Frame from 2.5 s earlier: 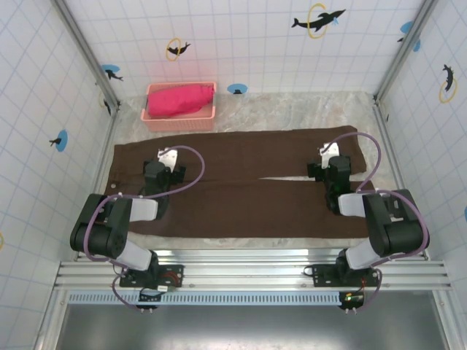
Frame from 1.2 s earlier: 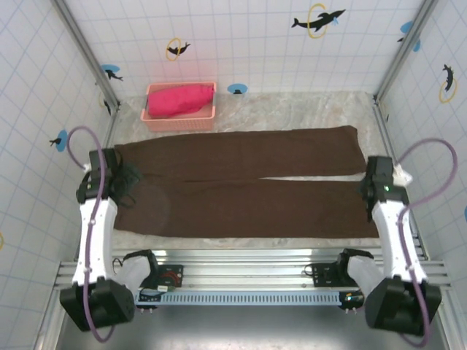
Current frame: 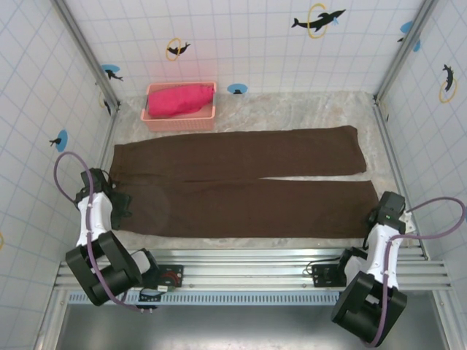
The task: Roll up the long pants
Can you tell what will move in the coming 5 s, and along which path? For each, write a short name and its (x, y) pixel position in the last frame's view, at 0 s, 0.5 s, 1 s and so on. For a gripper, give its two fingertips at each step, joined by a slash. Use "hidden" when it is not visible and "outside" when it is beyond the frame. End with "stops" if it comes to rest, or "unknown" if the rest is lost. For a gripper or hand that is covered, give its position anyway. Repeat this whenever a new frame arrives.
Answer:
brown long pants: (242, 185) (242, 185) (242, 184) (242, 184) (243, 185) (243, 185) (243, 183) (243, 181) (243, 177) (242, 168) (244, 163)
robot's left gripper: (117, 223)/(125, 205) (117, 225)/(123, 208) (119, 232)/(126, 213) (119, 232)/(125, 213) (119, 232)/(125, 213) (119, 233)/(125, 214) (119, 234)/(126, 216) (119, 232)/(124, 214) (120, 223)/(120, 222) (109, 211)/(109, 210) (105, 188)/(105, 187)
robot's right gripper: (373, 225)/(383, 245) (379, 234)/(380, 236) (379, 229)/(379, 229) (377, 223)/(385, 237) (378, 229)/(383, 238) (383, 232)/(384, 233) (386, 215)/(387, 216) (391, 204)/(391, 205) (392, 201)/(393, 201) (396, 181)/(396, 182) (389, 157)/(390, 158)

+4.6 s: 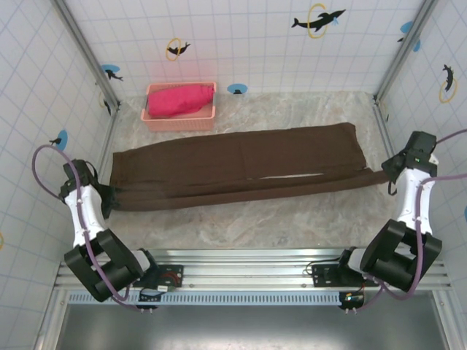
brown long pants: (242, 166) (244, 162) (243, 158) (242, 157) (242, 156) (242, 153) stops
robot's left gripper: (107, 207)/(107, 206) (105, 181)/(105, 180) (105, 171)/(105, 170) (109, 163)/(110, 162) (112, 157)/(113, 156) (116, 152)/(118, 149) (102, 142)/(110, 124) (115, 158)/(126, 141) (147, 161)/(161, 146) (163, 163)/(179, 149) (164, 160)/(179, 147)
robot's right gripper: (397, 173)/(397, 174) (387, 154)/(388, 154) (383, 126)/(384, 126) (378, 124)/(378, 125) (373, 125)/(373, 126) (368, 122)/(368, 122) (364, 100)/(379, 112) (341, 108)/(359, 120) (263, 118)/(282, 126) (243, 128)/(261, 135) (240, 134)/(258, 141)

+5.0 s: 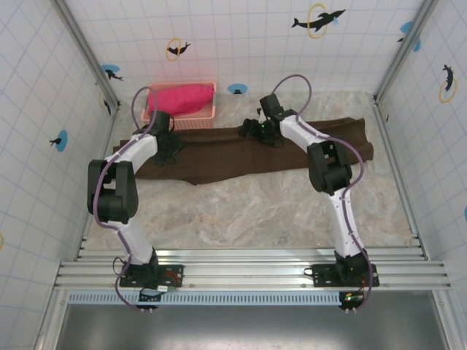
brown long pants: (242, 151) (242, 151) (242, 151) (242, 151) (242, 151) (241, 151) (250, 156) (281, 165) (272, 163) (263, 161) (256, 162)
robot's left gripper: (164, 160)/(179, 147) (164, 160)/(179, 148) (161, 158)/(178, 146) (162, 160)/(178, 148) (162, 161)/(178, 149) (161, 161)/(177, 150) (161, 162)/(177, 151) (151, 161)/(170, 149) (143, 165)/(163, 154) (147, 161)/(168, 152) (148, 158)/(168, 149)
robot's right gripper: (240, 134)/(258, 141) (234, 125)/(252, 131) (274, 119)/(294, 124) (339, 130)/(361, 138) (347, 140)/(368, 150) (349, 147)/(351, 148) (357, 149)/(358, 150) (407, 153)/(408, 153) (409, 150)/(411, 150) (324, 129)/(325, 129) (278, 132)/(279, 131)

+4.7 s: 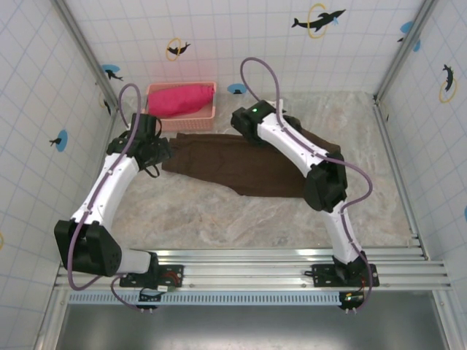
brown long pants: (258, 161) (254, 162) (250, 163) (247, 162) (243, 160) (242, 160) stops
robot's left gripper: (146, 160)/(166, 151) (148, 157)/(168, 148) (149, 158)/(170, 150) (149, 168)/(169, 160) (147, 169)/(167, 160) (145, 170)/(165, 161) (143, 173)/(164, 164) (142, 175)/(163, 166) (141, 178)/(162, 169) stops
robot's right gripper: (300, 128)/(301, 128) (267, 135)/(268, 135) (257, 139)/(259, 139) (240, 137)/(241, 137) (232, 132)/(233, 131) (223, 134)/(224, 133) (220, 135)/(221, 135) (217, 140)/(218, 139) (220, 132)/(221, 131) (209, 133)/(211, 133) (179, 152)/(199, 141)

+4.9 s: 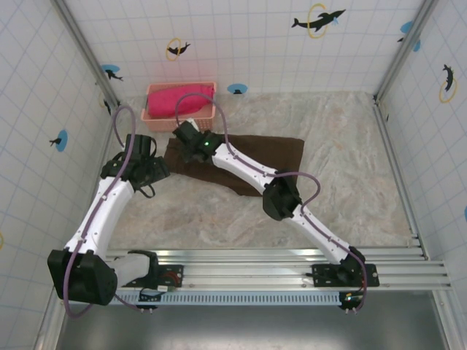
brown long pants: (239, 162) (238, 162) (238, 163) (238, 163) (238, 163) (238, 163) (235, 162) (231, 160) (234, 164) (243, 172) (250, 180)
robot's left gripper: (142, 178)/(163, 169) (147, 177)/(167, 166) (174, 143)/(191, 129) (185, 139)/(199, 129) (184, 149)/(198, 140) (191, 146)/(191, 145) (186, 135)/(187, 134) (183, 129)/(184, 129) (179, 132)/(180, 131) (184, 146)/(185, 146) (192, 167)/(193, 167)
robot's right gripper: (188, 148)/(206, 138) (177, 150)/(197, 137) (278, 124)/(303, 122) (287, 143)/(311, 142) (287, 147)/(311, 146) (286, 149)/(309, 148) (289, 167)/(313, 167) (285, 164)/(305, 170) (282, 169)/(282, 169) (304, 173)/(305, 173) (316, 182)/(317, 182)

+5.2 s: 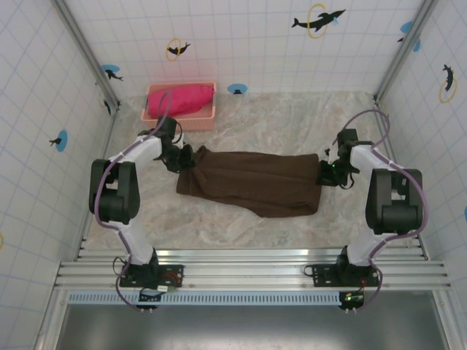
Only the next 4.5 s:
brown long pants: (252, 182) (243, 181) (243, 181) (243, 181) (243, 181) (240, 178) (236, 176) (228, 174) stops
robot's left gripper: (192, 166)/(193, 165) (165, 158)/(187, 150) (182, 143)/(201, 135) (208, 150)/(224, 142) (209, 151)/(225, 142) (203, 152)/(220, 145) (179, 156)/(195, 148) (169, 145)/(186, 136) (187, 170)/(203, 160) (181, 190)/(199, 180)
robot's right gripper: (317, 182)/(320, 183) (323, 168)/(342, 174) (315, 162)/(335, 169) (309, 160)/(332, 168) (283, 170)/(305, 175) (281, 165)/(303, 170) (293, 167)/(316, 171) (291, 166)/(314, 169) (288, 164)/(311, 167) (287, 166)/(309, 168)

